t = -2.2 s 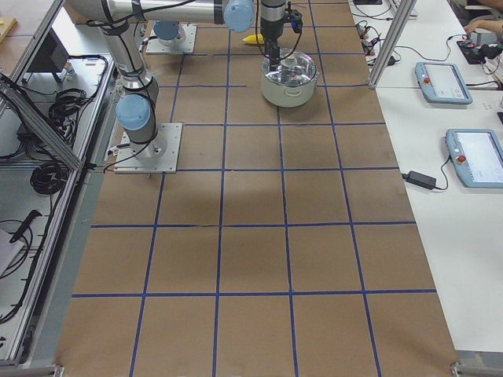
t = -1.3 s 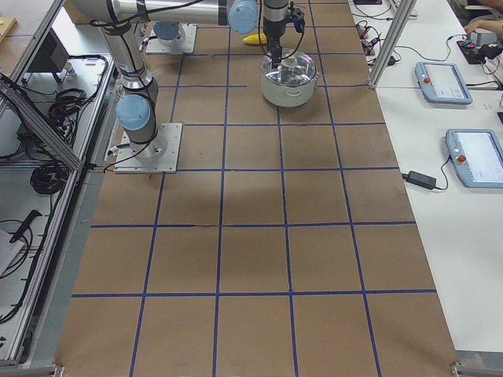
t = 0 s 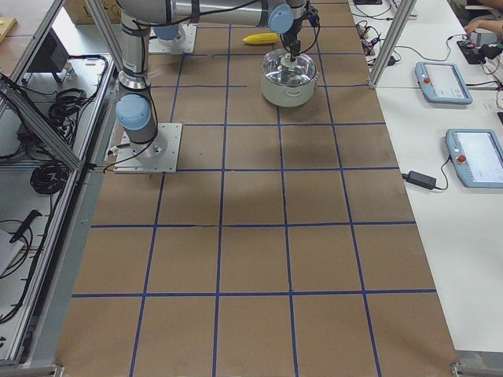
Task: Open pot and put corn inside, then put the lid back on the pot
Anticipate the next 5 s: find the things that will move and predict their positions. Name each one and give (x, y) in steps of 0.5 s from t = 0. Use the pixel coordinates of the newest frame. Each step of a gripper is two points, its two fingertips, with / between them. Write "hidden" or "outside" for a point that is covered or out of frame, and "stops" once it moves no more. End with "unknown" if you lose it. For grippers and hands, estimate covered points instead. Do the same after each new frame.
robot's left gripper: outside outside (271, 2)/(276, 10) (266, 14)/(271, 23) (270, 23)/(275, 32) (273, 26)/(277, 34) (270, 28)/(274, 37) (268, 30)/(271, 39) stops
robot's right gripper: (286, 47)/(293, 61) (282, 50)/(288, 63) (284, 49)/(290, 62) (286, 51)/(293, 64) (285, 52)/(294, 64) (290, 51)/(293, 64) (289, 52)/(292, 65) (289, 54)/(291, 65) stops

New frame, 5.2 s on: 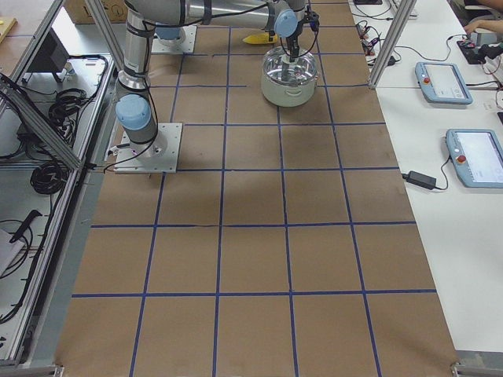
yellow corn cob: (260, 38) (260, 38) hidden hidden hidden (282, 38) (288, 52) (288, 60) (288, 69) (288, 75) (288, 75)
robot's left gripper: (267, 32)/(271, 40) (270, 36)/(273, 41) (274, 30)/(276, 32) (276, 5)/(278, 7) (285, 15)/(288, 17) (294, 35)/(297, 36) (298, 46)/(301, 48) (294, 40)/(304, 44) (296, 12)/(303, 16) outside outside

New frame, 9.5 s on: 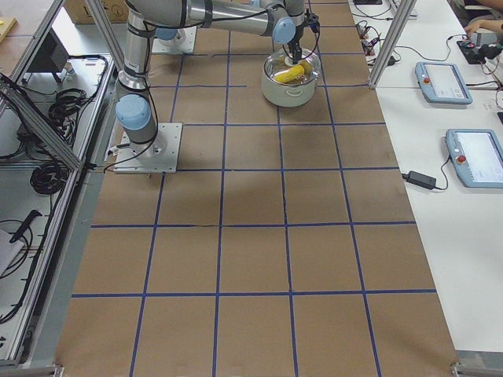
robot's right gripper: (293, 57)/(296, 64) (292, 57)/(295, 65) (291, 58)/(294, 65) (290, 56)/(294, 64) (294, 50)/(298, 61) (300, 48)/(304, 61) (300, 49)/(304, 64) (290, 52)/(294, 67) (277, 52)/(280, 68) (267, 52)/(271, 69) (269, 52)/(273, 69)

